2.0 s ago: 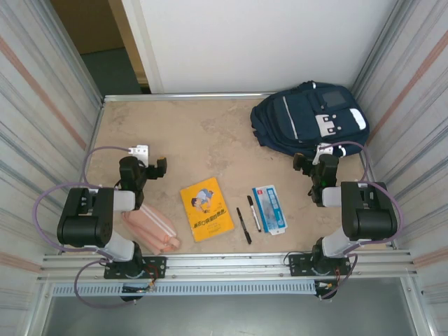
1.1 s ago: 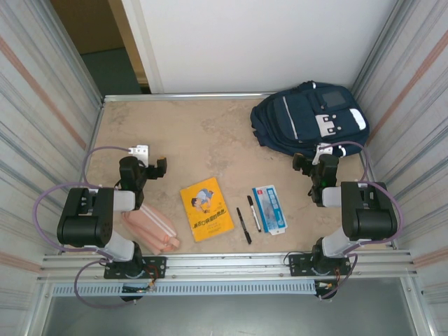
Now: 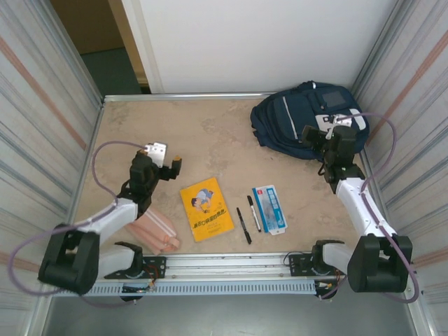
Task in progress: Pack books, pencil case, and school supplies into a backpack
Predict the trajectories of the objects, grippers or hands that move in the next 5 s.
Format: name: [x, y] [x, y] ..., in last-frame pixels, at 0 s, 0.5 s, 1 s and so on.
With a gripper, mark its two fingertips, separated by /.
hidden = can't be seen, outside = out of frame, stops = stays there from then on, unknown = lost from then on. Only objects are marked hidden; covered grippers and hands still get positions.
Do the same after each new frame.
navy blue backpack: [311, 120] [311, 120] [311, 120] [307, 121] [283, 126] [256, 132] [253, 134] [253, 136] stops
robot's left gripper: [134, 154]/[160, 154] [111, 163]/[140, 155] [135, 175]/[162, 172] [146, 176]/[172, 172] [170, 161]/[192, 153] [181, 150]/[200, 138] [179, 152]/[193, 142] [181, 151]/[195, 139] [181, 143]/[192, 133] [184, 155]/[192, 148] [192, 159]/[195, 157]
robot's right gripper: [313, 129]/[338, 136] [292, 124]/[312, 127] [275, 133]/[293, 132] [282, 130]/[282, 130] [267, 123]/[267, 123] [247, 131]/[247, 131] [246, 132]/[246, 132] [245, 134]/[245, 134] [243, 138]/[243, 138] [243, 140]/[243, 140] [239, 138]/[240, 138]

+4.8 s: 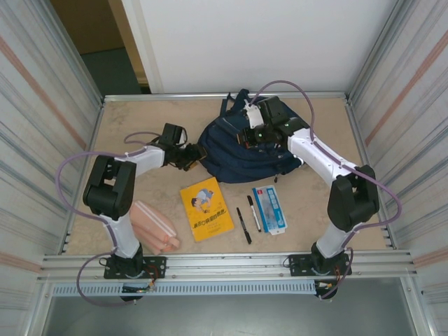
navy blue backpack: [252, 141] [253, 137] [239, 120] [232, 122] [226, 123] [226, 124] [224, 125] [225, 125] [226, 126] [231, 125] [240, 125]
robot's left gripper: [185, 160]/[194, 153] [190, 147]/[191, 146] [186, 116]/[187, 116] [173, 92]/[175, 92] [176, 92]/[178, 91] [182, 96]/[183, 95] [182, 97]/[183, 97] [183, 99]/[184, 98] [186, 97]/[186, 96] [183, 98]/[184, 97] [195, 108]/[195, 107]
robot's right gripper: [241, 137]/[241, 137] [239, 136]/[239, 136] [249, 118]/[252, 118] [263, 145]/[272, 146] [247, 176]/[258, 175] [251, 164]/[258, 162] [250, 165]/[250, 165] [249, 169]/[257, 167] [248, 165]/[251, 165] [250, 165]/[250, 165] [241, 163]/[241, 163]

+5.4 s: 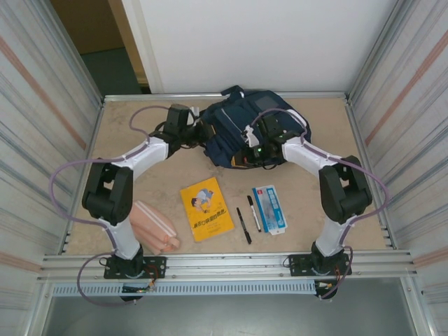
robot's left gripper: [201, 128]/[202, 128] [182, 156]/[192, 151] [203, 161]/[214, 164] [217, 160]/[228, 163] [214, 161]/[224, 161] [220, 159]/[221, 159] [227, 158]/[227, 158] [232, 161]/[232, 161] [233, 162]/[234, 162] [218, 157]/[218, 157] [228, 157]/[228, 157]
robot's right gripper: [234, 164]/[234, 164] [229, 170]/[231, 171] [236, 176]/[244, 178] [260, 159]/[273, 161] [267, 154]/[279, 157] [267, 157]/[280, 159] [285, 158]/[299, 176] [262, 165]/[268, 178] [264, 167]/[264, 168] [278, 164]/[278, 165] [279, 151]/[280, 153]

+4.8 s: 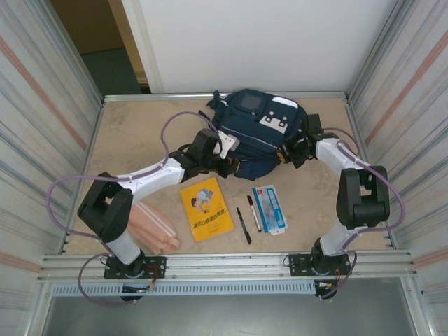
navy blue backpack: [258, 133] [254, 134] [251, 135] [248, 135] [248, 135] [250, 135] [248, 136] [246, 137] [251, 140] [251, 140] [247, 136]
robot's left gripper: [226, 156]/[227, 157] [244, 155]/[245, 155] [263, 155]/[263, 155] [251, 164]/[251, 164] [223, 158]/[223, 158] [233, 156]/[234, 156] [244, 159]/[244, 159] [206, 153]/[206, 153] [239, 163]/[240, 163] [238, 162]/[239, 162] [199, 143]/[199, 143]
robot's right gripper: [282, 156]/[282, 157] [280, 138]/[287, 152] [281, 158]/[288, 171] [276, 167]/[277, 168] [277, 156]/[277, 156] [264, 147]/[274, 170] [269, 164]/[271, 169] [265, 159]/[267, 163] [256, 162]/[266, 178] [269, 172]/[269, 173] [267, 165]/[267, 166]

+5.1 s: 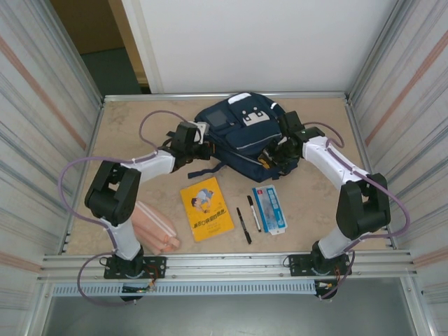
navy blue backpack: [246, 135] [236, 132] [232, 131] stops
robot's left gripper: [198, 142]/[198, 142] [172, 143]/[180, 140] [158, 163]/[169, 159] [164, 176]/[176, 170] [173, 198]/[187, 196] [172, 210]/[187, 206] [170, 210]/[186, 204] [167, 207]/[183, 200] [164, 186]/[181, 180] [180, 150]/[197, 145] [192, 148]/[207, 143]
robot's right gripper: [264, 163]/[264, 163] [241, 162]/[244, 164] [218, 162]/[225, 166] [240, 153]/[252, 160] [231, 196]/[243, 195] [225, 212]/[232, 210] [221, 209]/[229, 208] [221, 198]/[229, 197] [245, 156]/[256, 158] [270, 131]/[279, 136] [262, 140]/[270, 144]

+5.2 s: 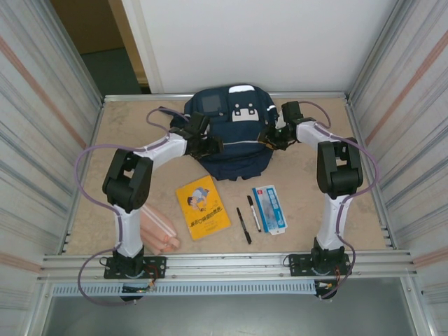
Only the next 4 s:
yellow book: [203, 208] [203, 208] [203, 208] [203, 208] [203, 208] [203, 208] [202, 207] [202, 207] [198, 200]
robot's left gripper: [194, 148]/[208, 143] [195, 138]/[202, 135] [191, 111]/[197, 108] [191, 108]/[197, 106] [186, 137]/[200, 135] [163, 173]/[178, 168] [160, 207]/[176, 201] [170, 206]/[183, 201] [175, 189]/[185, 184]
robot's right gripper: [261, 141]/[266, 144] [260, 130]/[261, 132] [259, 120]/[260, 121] [259, 119]/[260, 120] [257, 135]/[262, 138] [234, 165]/[243, 166] [222, 201]/[228, 200] [222, 205]/[222, 205] [213, 206]/[214, 206]

